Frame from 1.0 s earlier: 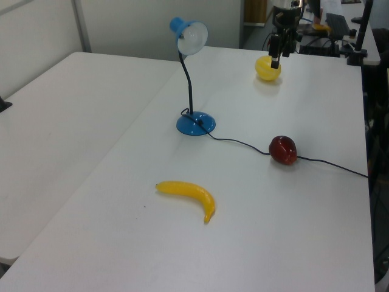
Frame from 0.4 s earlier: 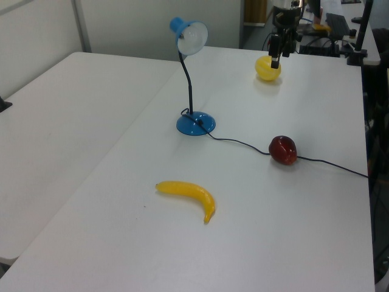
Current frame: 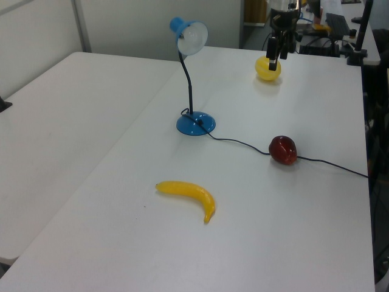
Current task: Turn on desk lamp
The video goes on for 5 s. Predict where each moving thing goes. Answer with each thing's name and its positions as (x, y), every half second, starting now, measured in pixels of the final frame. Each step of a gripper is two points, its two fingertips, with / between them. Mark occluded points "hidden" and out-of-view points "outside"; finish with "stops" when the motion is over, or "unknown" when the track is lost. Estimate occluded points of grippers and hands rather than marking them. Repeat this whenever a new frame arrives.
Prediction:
gripper: (283, 59)/(273, 70) (270, 71)/(268, 73) (249, 81)/(249, 81) (225, 93)/(225, 93) (210, 107)/(210, 107) (205, 114)/(204, 114) (202, 118)/(202, 118) (200, 119)/(200, 119) (199, 119)/(199, 119) (201, 109)/(201, 109) (231, 91)/(231, 92)

